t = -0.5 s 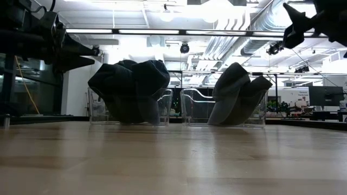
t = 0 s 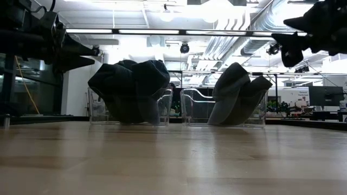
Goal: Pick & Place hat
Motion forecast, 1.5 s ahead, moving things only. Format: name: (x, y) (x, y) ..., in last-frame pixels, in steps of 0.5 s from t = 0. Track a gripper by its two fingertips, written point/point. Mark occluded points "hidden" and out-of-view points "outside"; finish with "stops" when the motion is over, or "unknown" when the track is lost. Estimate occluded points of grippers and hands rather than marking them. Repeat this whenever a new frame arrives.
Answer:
robot's right gripper: (284, 22)/(272, 34) (277, 41)/(269, 51) stops

